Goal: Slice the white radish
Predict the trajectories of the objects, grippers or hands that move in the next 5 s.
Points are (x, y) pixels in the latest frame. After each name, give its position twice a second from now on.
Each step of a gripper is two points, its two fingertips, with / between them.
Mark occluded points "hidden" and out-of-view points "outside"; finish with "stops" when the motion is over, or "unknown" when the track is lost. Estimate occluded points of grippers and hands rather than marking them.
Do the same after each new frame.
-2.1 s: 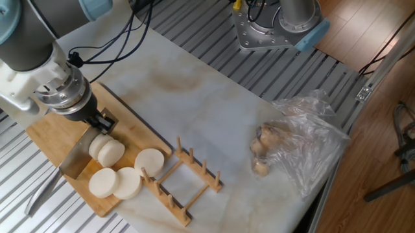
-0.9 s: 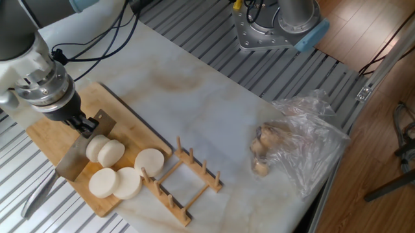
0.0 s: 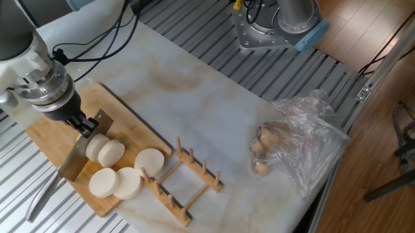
gripper: (90, 133)/(90, 133) (95, 130)/(95, 130) (99, 132)/(99, 132) (102, 134)/(101, 134) (101, 133)/(101, 133) (95, 131)/(95, 131) (91, 133)/(91, 132) (90, 134)/(89, 134) (96, 135)/(92, 132) (98, 131)/(94, 129) (94, 135)/(90, 132)

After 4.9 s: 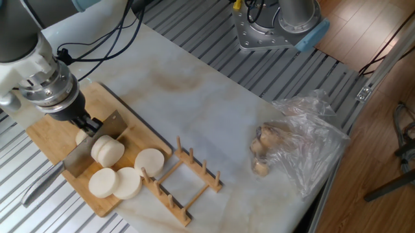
steel cleaver: (78, 153) (78, 154) (79, 155) (79, 154) (80, 154) (81, 153) (82, 150) (83, 149) (83, 149) (82, 148) (76, 142)
gripper: (95, 134)/(91, 131) (91, 141)/(86, 138) (88, 146)/(83, 143) (86, 150)/(80, 146) (82, 154)/(77, 151) (82, 154)/(79, 152) (85, 150)/(81, 147) (87, 150)/(82, 147) (88, 151)/(84, 149) (86, 150)/(85, 150) (79, 144)/(79, 144)

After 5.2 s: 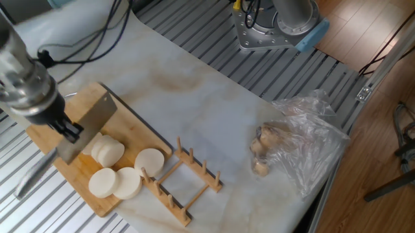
steel cleaver: (72, 138) (63, 132) (58, 129) (56, 128) (54, 131) (58, 135) (60, 135) (60, 135) (62, 135) stops
gripper: (75, 139)/(75, 139) (65, 130)/(64, 130) (63, 128)/(62, 128) (59, 125)/(59, 125) (57, 130)/(56, 130) (60, 134)/(60, 134) (63, 136)/(62, 136) (64, 137)/(64, 137) (66, 138)/(65, 138) (67, 140)/(67, 139) (65, 143)/(65, 142)

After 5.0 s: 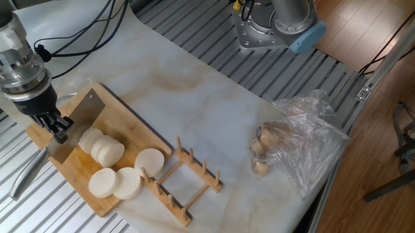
steel cleaver: (64, 138) (64, 140) (67, 139) (69, 138) (71, 137) stops
white radish end piece: (91, 141) (91, 142) (95, 140) (98, 138) (99, 136) stops
gripper: (65, 143)/(64, 143) (59, 150)/(59, 150) (61, 149)/(61, 148) (68, 142)/(67, 142) (71, 142)/(70, 141) (72, 139)/(71, 139) (74, 136)/(73, 136) (73, 137)/(73, 136) (73, 143)/(66, 140) (77, 141)/(69, 139) (73, 140)/(66, 138)

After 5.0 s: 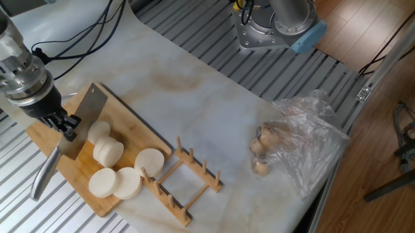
steel cleaver: (72, 134) (72, 134) (69, 147) (67, 152) (67, 151) (67, 151) (67, 151) (68, 150) (68, 149) stops
white radish end piece: (99, 133) (99, 133) (95, 139) (94, 142) (94, 142) (94, 142) (94, 142) stops
gripper: (76, 140)/(68, 137) (67, 144)/(60, 142) (64, 143)/(59, 141) (67, 140)/(64, 138) (73, 135)/(68, 133) (76, 133)/(68, 129) (71, 131)/(65, 128) (74, 124)/(69, 122) (76, 119)/(75, 118) (78, 116)/(78, 116) (82, 113)/(81, 113)

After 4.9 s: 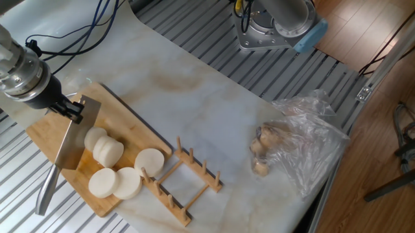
gripper: (82, 113)/(81, 113) (84, 113)/(83, 112) (84, 114)/(83, 114) (84, 116)/(84, 115) (85, 115)/(83, 115) (85, 116)/(82, 115) (85, 118)/(84, 118) (85, 121)/(84, 121) (85, 123)/(84, 123) (84, 124)/(83, 124) (84, 127)/(83, 127)

